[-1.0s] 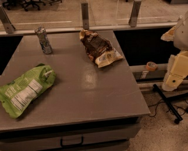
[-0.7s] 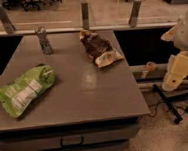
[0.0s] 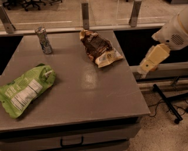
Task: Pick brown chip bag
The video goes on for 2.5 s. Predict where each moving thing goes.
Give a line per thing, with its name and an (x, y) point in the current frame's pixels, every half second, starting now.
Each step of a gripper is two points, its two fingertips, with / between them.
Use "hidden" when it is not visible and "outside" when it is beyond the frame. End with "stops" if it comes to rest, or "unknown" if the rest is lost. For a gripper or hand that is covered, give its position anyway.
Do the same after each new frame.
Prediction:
brown chip bag: (99, 48) (99, 48) (99, 48) (100, 48) (100, 46) (101, 45)
robot gripper: (141, 73)/(139, 70) (125, 62)/(123, 59) (114, 59)/(113, 55) (107, 58)/(107, 54) (103, 55)/(104, 52) (100, 53)/(100, 51)

